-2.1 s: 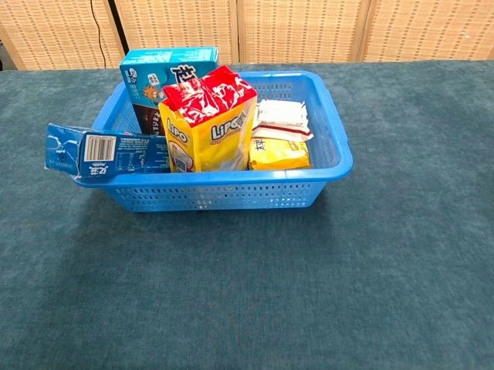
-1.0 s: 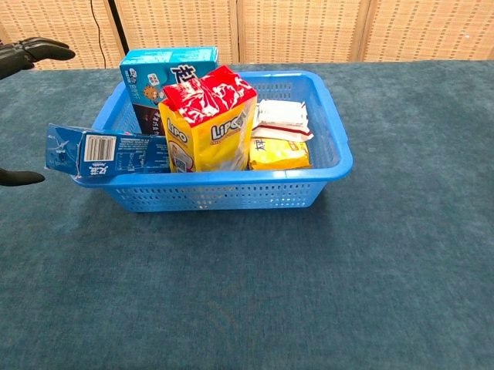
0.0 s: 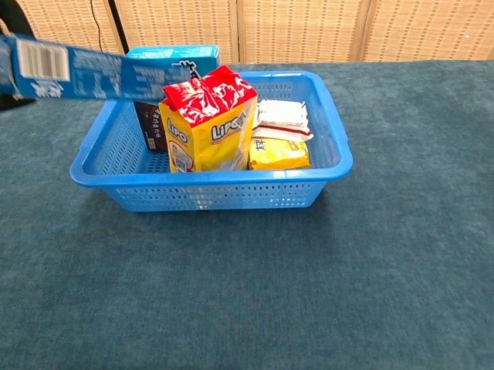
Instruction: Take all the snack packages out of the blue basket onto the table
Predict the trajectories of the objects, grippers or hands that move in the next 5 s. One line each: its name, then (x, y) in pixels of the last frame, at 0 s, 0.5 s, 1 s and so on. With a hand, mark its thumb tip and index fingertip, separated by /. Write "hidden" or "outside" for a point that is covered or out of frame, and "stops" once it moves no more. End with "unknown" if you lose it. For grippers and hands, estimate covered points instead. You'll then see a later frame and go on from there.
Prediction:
long blue Oreo box: (86, 73) (12, 6) (15, 100) (25, 152) (35, 190) stops
blue and brown cookie box: (175, 94) (174, 96) (174, 96) (174, 96) (174, 96) (174, 96) (154, 72) (90, 18) (54, 62) (54, 96) (54, 96)
left robot hand: (34, 100)/(32, 42) outside outside outside (71, 66)/(77, 0) (162, 96)/(189, 20) (166, 78)/(176, 42) outside (29, 18)/(35, 0) outside outside

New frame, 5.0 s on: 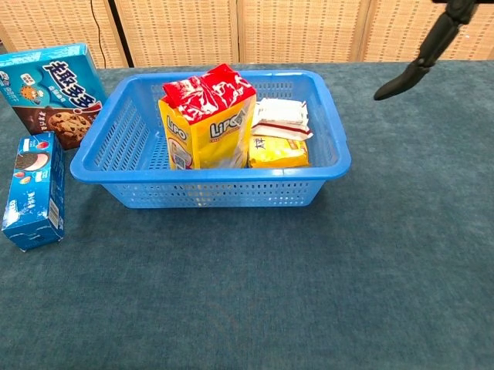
yellow and red Lipo bag: (208, 129) (208, 129) (208, 129) (206, 106) hidden (449, 42) (457, 79) (471, 140) (474, 153) stops
right robot hand: (375, 97)/(316, 0) (284, 125)/(207, 30) (232, 138)/(170, 62) (216, 117)/(176, 55) outside (458, 45)/(434, 0) (407, 53)/(378, 0) (323, 67)/(285, 0) (273, 119)/(232, 52) (266, 135)/(235, 86) (271, 138)/(247, 99)

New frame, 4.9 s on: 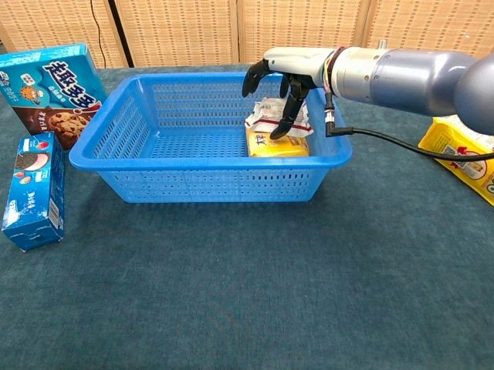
white packet with red stripe: (280, 117) (286, 125) (301, 94) (375, 61) (362, 123) stops
yellow cracker packet: (277, 139) (276, 138) (277, 141) (277, 141) (277, 141) (277, 141) (277, 141) (277, 141) (277, 141) (279, 115) (305, 28)
right robot hand: (271, 137)/(245, 96) (269, 142)/(255, 111) (281, 106)/(268, 74) (360, 66)/(332, 19) (310, 86)/(251, 0) (259, 140)/(201, 59) (260, 158)/(213, 90) (270, 169)/(225, 109) (275, 172)/(237, 124) (270, 139)/(249, 107) (295, 36)/(273, 0)

